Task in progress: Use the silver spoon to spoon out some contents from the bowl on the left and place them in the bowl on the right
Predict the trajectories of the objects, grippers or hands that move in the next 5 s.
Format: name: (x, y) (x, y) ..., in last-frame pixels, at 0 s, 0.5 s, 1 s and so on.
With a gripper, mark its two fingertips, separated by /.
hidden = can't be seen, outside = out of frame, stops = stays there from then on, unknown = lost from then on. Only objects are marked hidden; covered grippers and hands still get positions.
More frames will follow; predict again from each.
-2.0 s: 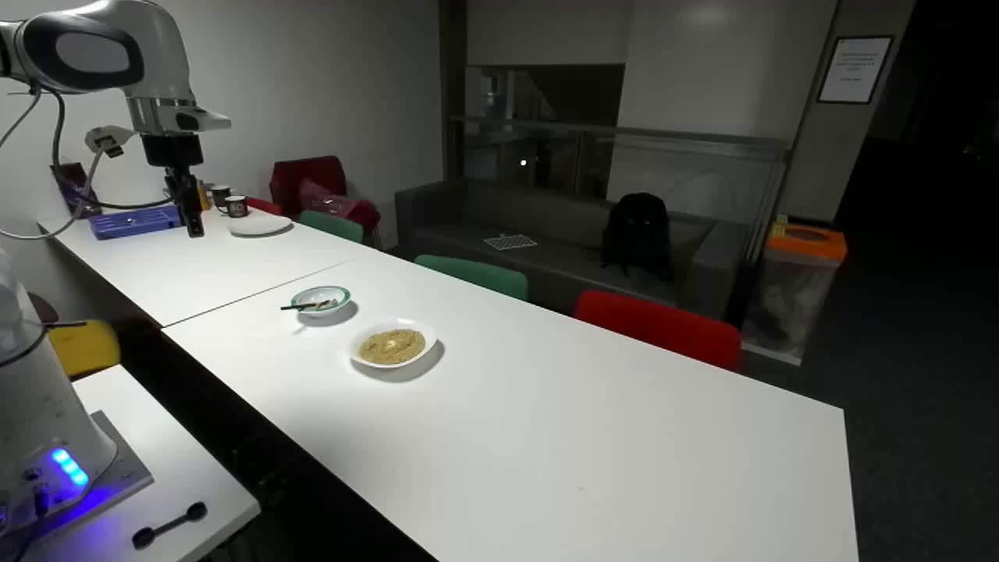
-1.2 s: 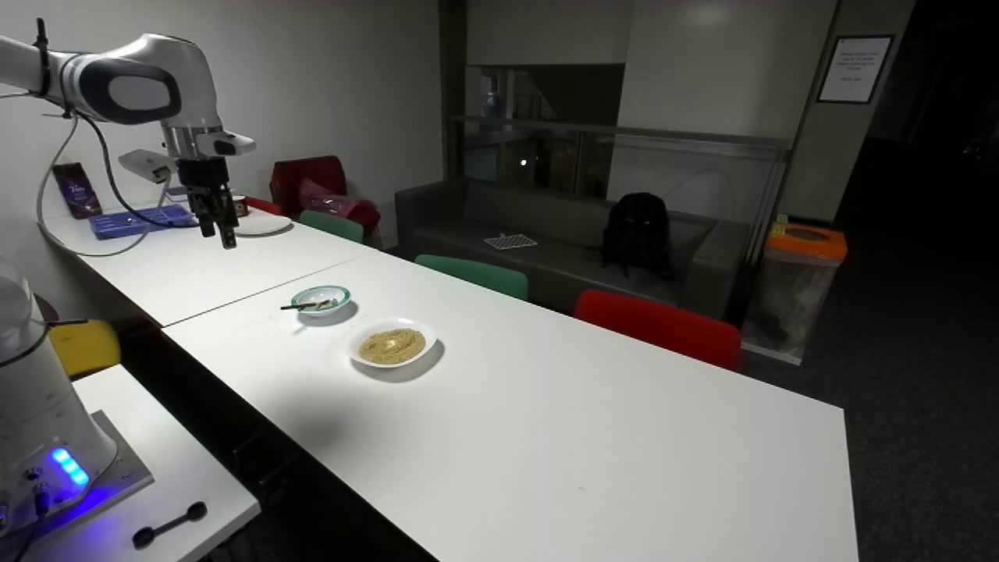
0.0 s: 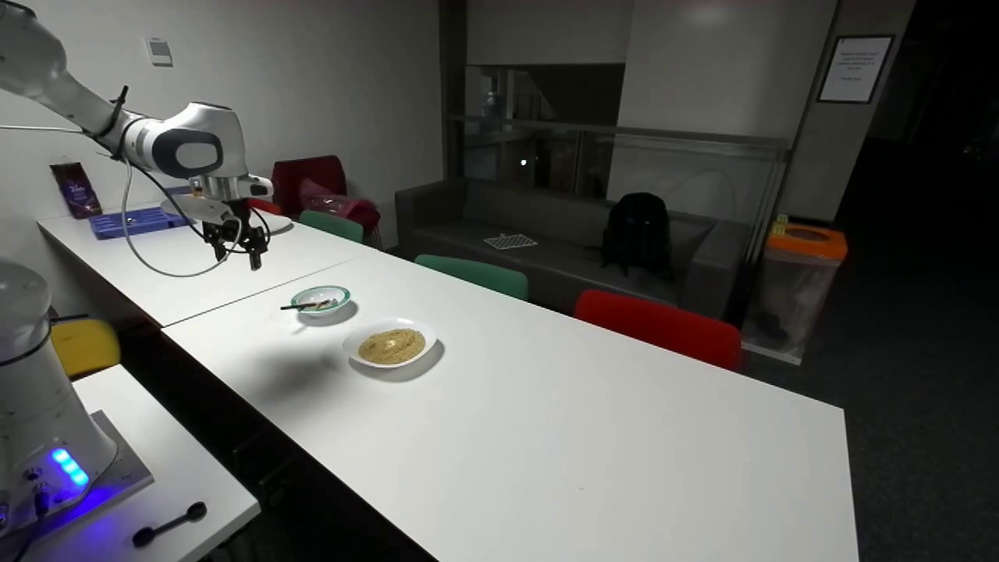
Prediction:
gripper: (256, 270)/(225, 262) (267, 268)/(234, 263) (278, 279)/(243, 277) (299, 291)/(267, 290) (315, 300)/(284, 299) (316, 305)/(289, 303) (314, 307)/(292, 305) (317, 306)/(287, 304) (318, 300)/(290, 298) (315, 290)/(290, 287) (307, 292)/(283, 288)

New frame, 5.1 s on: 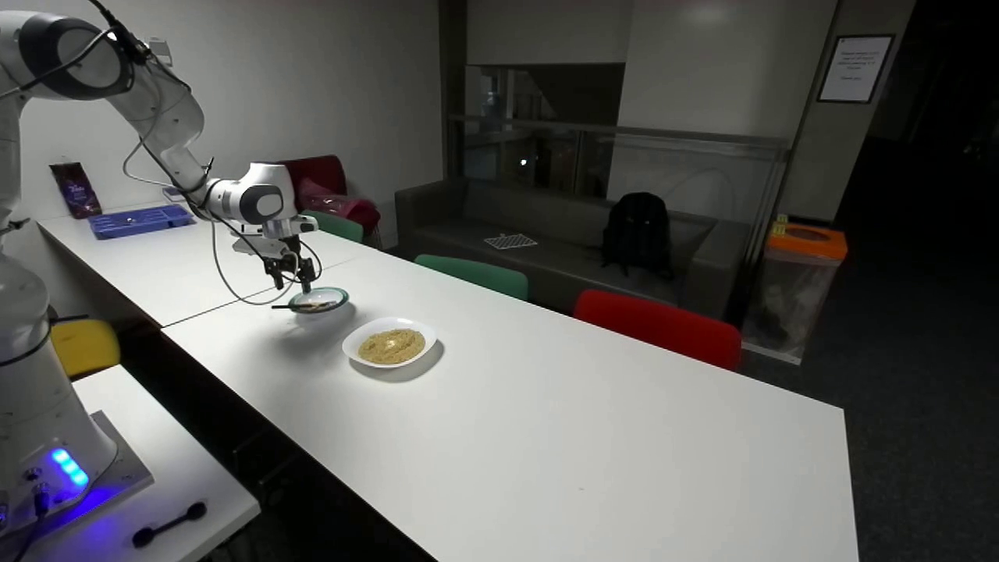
silver spoon with dark green handle: (306, 304) (306, 304) (306, 304) (306, 304) (306, 304) (307, 305) (307, 306) (306, 304) (302, 297) (289, 295) (283, 295)
gripper: (307, 293)/(282, 289) (303, 300)/(280, 295) (304, 299)/(283, 293) (301, 305)/(282, 299) (296, 307)/(279, 301) (292, 310)/(285, 308) (291, 311)/(288, 310) (292, 308)/(290, 307) (290, 301)/(287, 300) (273, 296)/(270, 296) (264, 294)/(261, 293)

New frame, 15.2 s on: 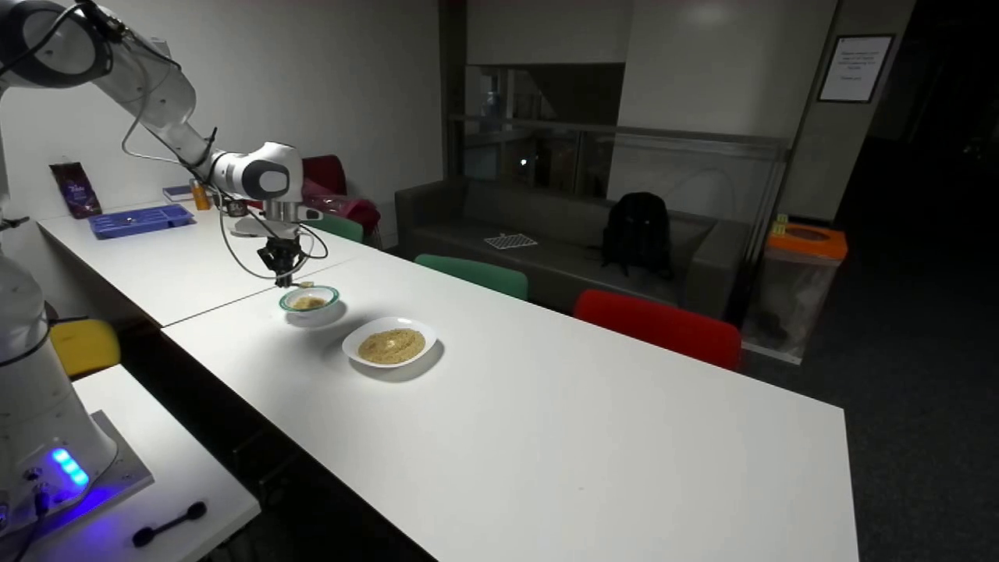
silver spoon with dark green handle: (290, 283) (297, 271) (303, 260) (310, 250) (318, 257) (326, 263) (325, 271) (324, 278) (323, 285) stops
gripper: (287, 288)/(283, 288) (291, 272)/(287, 272) (295, 262)/(291, 261) (304, 255)/(300, 255) (310, 260)/(306, 259) (314, 272)/(310, 271) (312, 280)/(309, 279) (305, 296)/(302, 294) (300, 306)/(297, 304) stops

